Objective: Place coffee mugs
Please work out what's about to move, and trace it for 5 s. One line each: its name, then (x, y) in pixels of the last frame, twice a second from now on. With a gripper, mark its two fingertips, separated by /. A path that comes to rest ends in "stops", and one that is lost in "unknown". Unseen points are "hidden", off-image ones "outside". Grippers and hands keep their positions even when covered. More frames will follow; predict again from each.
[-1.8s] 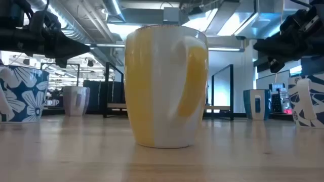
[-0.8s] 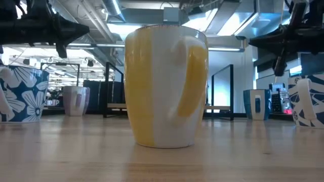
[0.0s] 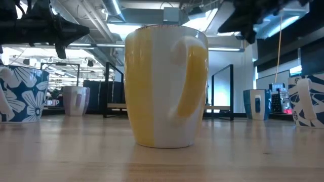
robot's right gripper: (217, 32)/(217, 32) (197, 61)/(198, 63) (185, 78)/(193, 87) (175, 96)/(184, 98) (179, 97)/(180, 97) (183, 84)/(184, 84) (192, 56)/(193, 56) (192, 59)/(193, 59) (198, 80)/(200, 80) (200, 80)/(201, 80) (193, 72)/(194, 73)

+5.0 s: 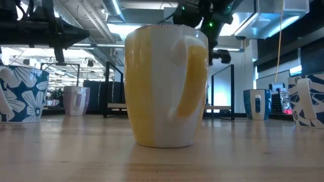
robot's left gripper: (89, 33)/(89, 32) (89, 34)/(89, 33) (90, 37)/(90, 34) (90, 38)/(90, 34) (90, 39)/(90, 35) (90, 39)/(90, 35) (90, 39)/(90, 35) (90, 39)/(90, 35) (91, 43)/(90, 36) (93, 14)/(86, 2) (101, 1)/outside
robot's right gripper: (193, 72)/(194, 73) (160, 63)/(161, 63) (145, 77)/(147, 77) (140, 83)/(142, 84) (138, 87)/(140, 87) (133, 84)/(141, 86) (125, 83)/(134, 87) (133, 63)/(141, 66) (139, 6)/(145, 19) outside outside

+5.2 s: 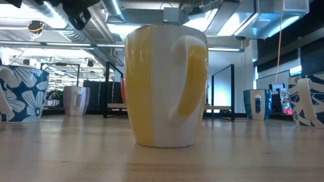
yellow and white striped mug: (166, 85) (162, 86) (158, 87) (157, 87) (152, 82) (141, 71) (129, 64) (128, 73) (126, 82) (125, 85) (123, 87)
robot's right gripper: outside (181, 44)/(206, 68) (164, 69)/(188, 86) (171, 78)/(176, 81) (167, 69)/(172, 72) (141, 46)/(145, 48) (130, 57)/(132, 58) (129, 67)/(131, 68) (126, 78)/(128, 79) (126, 82)/(128, 83) (125, 81)/(127, 82)

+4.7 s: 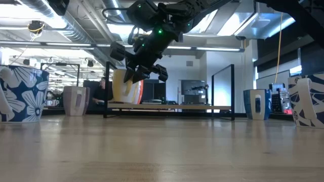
navy and white abstract patterned mug: (311, 101) (311, 101) (311, 101) (311, 101) (311, 101) (311, 101) (311, 101) (310, 101) (309, 101) (308, 101) (272, 98)
robot's left gripper: outside outside outside outside outside (95, 2)/outside (96, 3)/outside (96, 1)/outside (98, 4)/outside stops
robot's right gripper: (126, 82)/(128, 83) (124, 79)/(127, 81) (122, 75)/(132, 79) (137, 47)/(147, 52) (192, 18)/(205, 25) (301, 30)/outside (309, 80)/outside (294, 102)/(314, 98) (281, 108)/(298, 105) (281, 105)/(283, 104) (263, 99)/(263, 99)

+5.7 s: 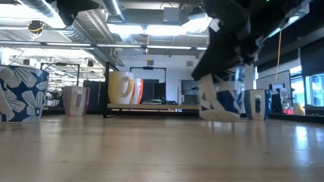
navy and white abstract patterned mug: (222, 93) (204, 91) (187, 90) (179, 94) (176, 96) (176, 96) (173, 96) (170, 96) stops
robot's right gripper: (193, 77)/(193, 77) (170, 63)/(170, 63) (162, 82)/(162, 82) (165, 88)/(166, 89) (189, 90)/(190, 92) (207, 70)/(215, 74) (198, 77)/(206, 77) (199, 71)/(205, 71) (212, 42)/(218, 52) (201, 51)/(212, 65) (173, 68)/(188, 76)

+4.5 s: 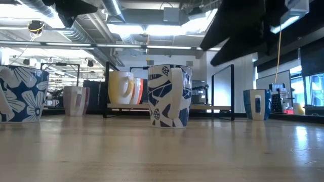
navy and white abstract patterned mug: (170, 96) (170, 96) (167, 96) (166, 97) (167, 96) (167, 92) (166, 81) (164, 57) (162, 42) (160, 56) (158, 71)
robot's left gripper: (97, 8)/outside (96, 7)/outside (96, 8)/outside (95, 8)/outside (95, 8)/outside (95, 9)/outside (91, 7)/outside (86, 2)/outside (85, 2)/outside (84, 6)/outside (86, 8)/outside
robot's right gripper: (201, 51)/(212, 65) (173, 68)/(188, 76) (164, 78)/(179, 84) (170, 82)/(185, 88) (173, 87)/(180, 89) (175, 87)/(178, 88) (177, 71)/(180, 73) (175, 46)/(178, 47) (165, 22)/(169, 23) (164, 45)/(167, 46) (159, 68)/(161, 68)

